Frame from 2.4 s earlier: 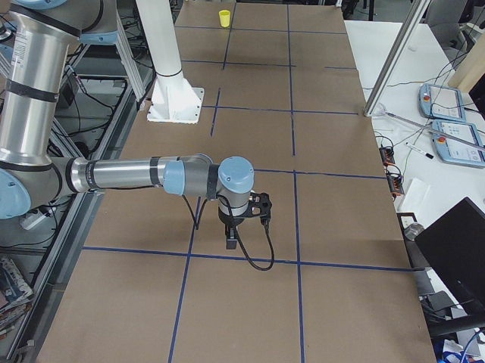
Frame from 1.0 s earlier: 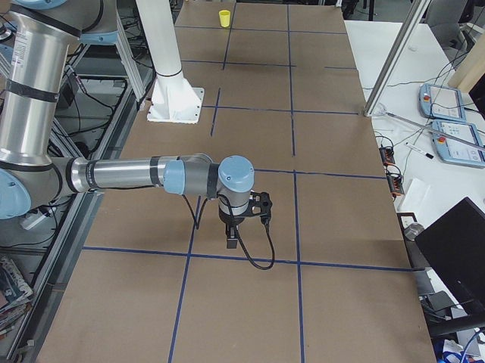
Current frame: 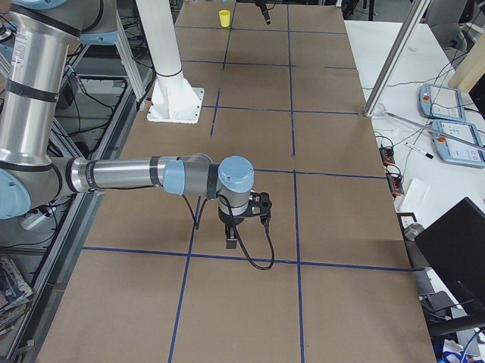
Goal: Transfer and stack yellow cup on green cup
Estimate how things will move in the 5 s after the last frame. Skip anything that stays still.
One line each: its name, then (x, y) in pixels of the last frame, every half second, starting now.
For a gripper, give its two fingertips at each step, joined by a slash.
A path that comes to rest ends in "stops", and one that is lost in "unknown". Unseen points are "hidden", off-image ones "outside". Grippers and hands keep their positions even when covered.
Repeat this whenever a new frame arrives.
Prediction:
yellow cup: (224, 18) (224, 18) (224, 18) (224, 18) (224, 18) (224, 18) (224, 18) (224, 18) (225, 15) (226, 10) (228, 6)
robot's left gripper: (267, 14)/(271, 22) (255, 18)/(263, 26) (234, 15)/(246, 20) (222, 18)/(235, 19) (221, 18)/(233, 19) (219, 19)/(230, 21) (219, 18)/(230, 20) (220, 17)/(231, 19) (221, 16)/(232, 18) (223, 15)/(231, 17) (226, 4)/(234, 7)

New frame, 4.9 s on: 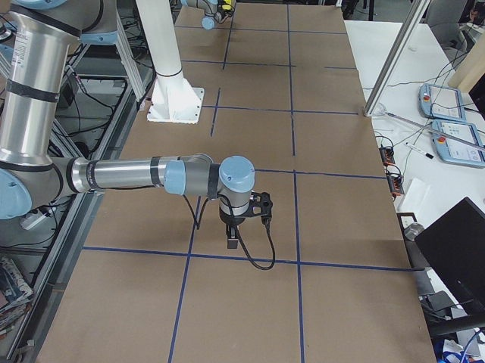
yellow cup: (227, 7) (235, 3) hidden hidden hidden hidden hidden hidden (312, 42) (305, 58) (300, 66)
robot's left gripper: (226, 5)/(233, 8) (234, 0)/(242, 3) outside outside/(267, 1) outside outside (326, 1)/(327, 7) (329, 21)/(327, 27) (318, 39)/(317, 47) (310, 58)/(309, 66) (301, 72)/(301, 80)
robot's right gripper: (231, 218)/(232, 244) (231, 218)/(231, 244) (231, 218)/(231, 244) (231, 217)/(231, 243) (231, 217)/(231, 243) (231, 218)/(231, 244) (235, 215)/(236, 241) (247, 202)/(250, 227) (270, 173)/(274, 196) (287, 133)/(288, 154) (295, 93)/(294, 111)

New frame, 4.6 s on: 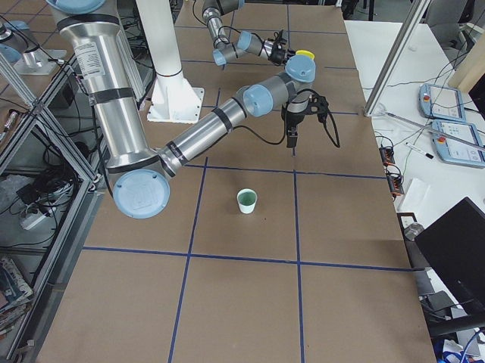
yellow cup: (304, 61) (299, 67) (294, 74) (291, 78) (291, 78) (291, 78) (291, 78) (291, 78) (291, 78) (291, 78) (294, 73)
robot's left gripper: (308, 61)/(307, 69) (299, 74)/(299, 82) (296, 77)/(296, 85) stops
robot's right gripper: (289, 126)/(290, 146) (295, 88)/(295, 105) (302, 67)/(301, 82) (298, 63)/(297, 76) (294, 68)/(294, 78) (293, 73)/(293, 82) (291, 77)/(292, 84) (291, 78)/(291, 82) (291, 77)/(291, 82) (291, 79)/(291, 80) (293, 76)/(293, 76)

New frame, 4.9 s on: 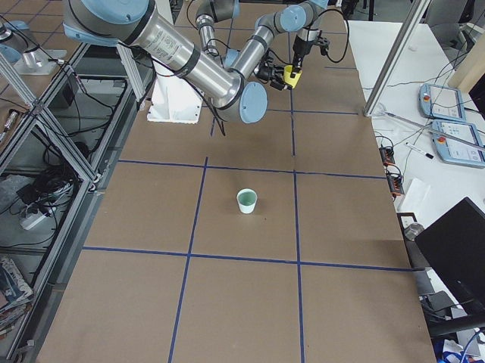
yellow cup: (292, 76) (307, 53) (313, 57) (302, 80) (281, 115) (263, 148) (246, 181) (247, 187) (247, 190) (247, 194) (246, 197)
robot's left gripper: (294, 75)/(293, 86) (293, 76)/(292, 88) (296, 74)/(294, 87) (313, 61)/(311, 73) (313, 47)/(312, 57) (300, 36)/(301, 45) (298, 34)/(298, 43) stops
robot's right gripper: (292, 77)/(292, 78) (306, 56)/(306, 56) (315, 53)/(315, 54) (307, 79)/(307, 79) (285, 115)/(285, 115) (260, 157)/(260, 158) (247, 187)/(247, 188) (249, 192)/(249, 193) (251, 194)/(251, 195) (248, 193)/(249, 196) (247, 188)/(251, 205)

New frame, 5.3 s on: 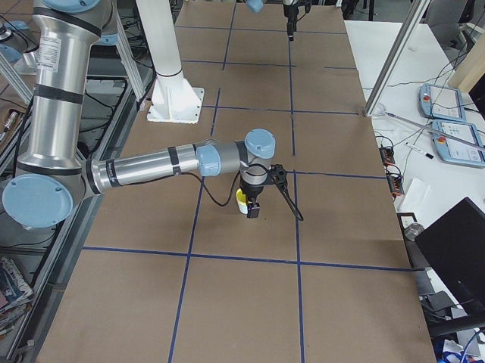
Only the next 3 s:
robot's left gripper: (296, 29)/(293, 38) (296, 9)/(291, 16) outside outside stops
robot's right gripper: (245, 195)/(249, 217) (234, 215)/(235, 240) (234, 216)/(233, 242) stops

